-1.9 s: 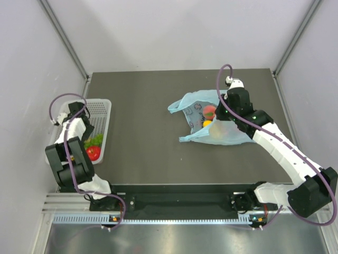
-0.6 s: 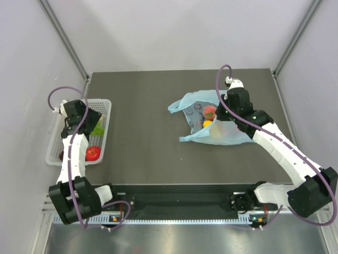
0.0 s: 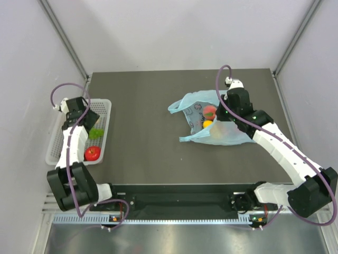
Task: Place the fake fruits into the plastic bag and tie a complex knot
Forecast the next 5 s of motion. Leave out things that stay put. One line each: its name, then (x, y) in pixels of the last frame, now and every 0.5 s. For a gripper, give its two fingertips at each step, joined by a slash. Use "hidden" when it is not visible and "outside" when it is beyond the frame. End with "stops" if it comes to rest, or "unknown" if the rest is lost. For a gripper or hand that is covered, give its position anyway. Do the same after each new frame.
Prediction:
small tan fruit: (97, 120) (97, 124) (97, 122) (97, 120) (97, 120) (98, 119) hidden (133, 103) hidden hidden hidden
robot's left gripper: (91, 124)/(96, 117) (92, 130)/(99, 122) (92, 130)/(101, 120) (86, 123)/(97, 112) (90, 119)/(99, 111) (95, 124)/(102, 118) (97, 123)/(102, 119) (119, 106)/(125, 103) (171, 114)/(177, 113) (193, 120)/(200, 120) (199, 117)/(205, 117)

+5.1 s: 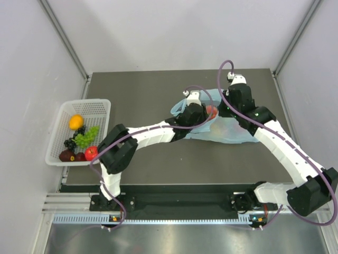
light blue plastic bag: (216, 117) (215, 117) (215, 118) (216, 118) (216, 118) (216, 118) (216, 116) (212, 114) (202, 111) (201, 115) (202, 113)
pink peach with leaf: (211, 112) (211, 110) (211, 110) (210, 111) (210, 112) (210, 112) (210, 112) (205, 114) (196, 119) stops
small yellow-orange fruit: hidden (206, 125) (206, 125) (206, 125) (206, 125) (206, 125) (206, 125) hidden (204, 131) stops
round red fruit: (240, 128) hidden hidden hidden (240, 128) (240, 128) (240, 128) (234, 122) (224, 113) (224, 114) hidden
robot's left gripper: (202, 117)/(208, 117) (206, 115)/(218, 115) (200, 115)/(216, 118) (187, 117)/(202, 123) (163, 111)/(176, 119) (166, 109)/(177, 118) (174, 106)/(175, 106) (171, 106)/(171, 106) (167, 107)/(167, 107) (165, 116)/(165, 116) (164, 119)/(164, 119)
robot's right gripper: (219, 108)/(219, 108) (220, 110)/(220, 110) (221, 109)/(221, 109) (221, 108)/(221, 108) (219, 109)/(220, 109) (219, 108)/(220, 108) (219, 108)/(219, 108) (215, 102)/(215, 102) (201, 94)/(206, 93) (212, 113)/(225, 112) (196, 143)/(208, 142)

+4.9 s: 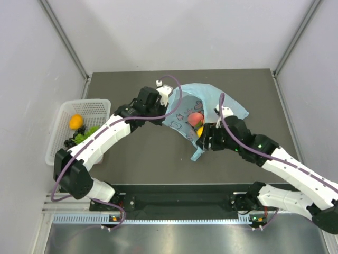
light blue plastic bag: (202, 113) (200, 112) (196, 108) (188, 119) (194, 143) (186, 131) (177, 110) (176, 110) stops
small tan fruit: (205, 122) (205, 122) hidden hidden (192, 158) (187, 147) hidden hidden (176, 123) (175, 123) hidden
pink peach with leaf: (195, 120) (195, 119) (195, 119) hidden hidden hidden (164, 122) (162, 119) stops
small yellow-orange fruit: (202, 132) (202, 131) (202, 127) hidden hidden hidden hidden hidden (167, 129) (166, 129) hidden
green apple: hidden hidden (206, 105) hidden (185, 147) (183, 138) (173, 113) stops
round red fruit: hidden hidden hidden hidden (205, 149) (200, 140) (183, 119) (184, 118) (184, 120) (183, 120) hidden
robot's left gripper: (164, 119)/(164, 119) (164, 120)/(164, 120) (166, 110)/(166, 110) (162, 71)/(162, 71) (158, 107)/(158, 107) (160, 93)/(160, 93) (160, 85)/(160, 85) (160, 85)/(160, 85) (158, 84)/(158, 84) (157, 89)/(157, 89) (152, 93)/(155, 93)
robot's right gripper: (197, 142)/(209, 141) (194, 144)/(198, 144) (197, 122)/(197, 122) (223, 72)/(223, 72) (208, 116)/(209, 116) (206, 101)/(206, 100) (198, 96)/(198, 96) (191, 103)/(198, 98) (186, 109)/(189, 106) (176, 103)/(177, 102) (169, 95)/(171, 94)

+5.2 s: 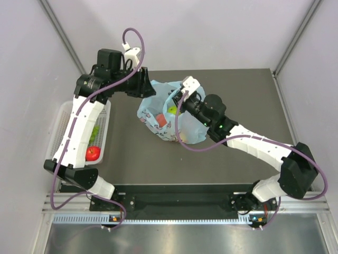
robot's left gripper: (148, 91)/(155, 93) (133, 81)/(144, 82) (144, 79)/(152, 79) (151, 81)/(158, 82) (155, 85)/(161, 85) (148, 84)/(155, 85) (143, 89)/(147, 89) (152, 85)/(154, 87) (164, 92)/(166, 95) (168, 95)/(172, 103) (175, 96)/(179, 103)
robot's right gripper: (168, 93)/(170, 91) (165, 93)/(169, 89) (161, 98)/(168, 88) (156, 93)/(164, 82) (152, 87)/(158, 79) (151, 87)/(153, 82) (163, 78)/(163, 78) (162, 82)/(162, 82) stops

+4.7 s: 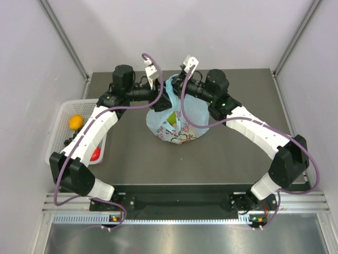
robot's left gripper: (173, 97)/(177, 105) (175, 96)/(178, 101) (172, 94)/(177, 102) (169, 97)/(173, 103) (167, 98)/(169, 100) (171, 98)/(172, 100) (176, 99)/(177, 101) (177, 103)/(179, 106) (178, 104)/(180, 109) (182, 95)/(184, 100) (186, 94)/(186, 94)
robot's right gripper: (162, 83)/(162, 83) (163, 82)/(163, 82) (164, 81)/(164, 81) (165, 80)/(165, 80) (166, 80)/(166, 80) (166, 80)/(166, 80) (167, 80)/(167, 80) (167, 81)/(167, 81) (167, 81)/(167, 81) (168, 80)/(168, 80) (172, 81)/(173, 81)

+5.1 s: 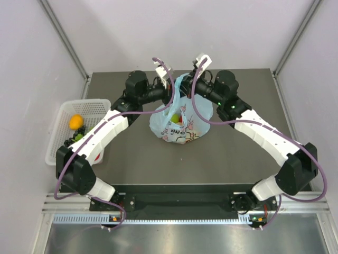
light blue plastic bag: (181, 113) (180, 112) (181, 111) (179, 112) (173, 110) (167, 107) (168, 119) (169, 120) (170, 117) (171, 113) (172, 116)
round red fruit: (183, 120) hidden hidden hidden (183, 125) (177, 121) (179, 129) (180, 130) (181, 126) (183, 122) (185, 124)
robot's left gripper: (185, 94)/(185, 94) (176, 94)/(176, 94) (158, 88)/(158, 88) (149, 95)/(149, 95) (143, 83)/(143, 83) (141, 79)/(141, 79) (137, 97)/(137, 97) (137, 99)/(137, 99) (139, 98)/(139, 98) (139, 92)/(139, 92) (138, 103)/(138, 103)
robot's right gripper: (174, 81)/(174, 81) (183, 87)/(184, 87) (199, 87)/(199, 87) (205, 98)/(205, 98) (200, 80)/(200, 80) (193, 81)/(193, 81) (200, 97)/(200, 97) (206, 98)/(206, 98) (206, 95)/(206, 95) (208, 92)/(208, 92) (206, 101)/(207, 101)

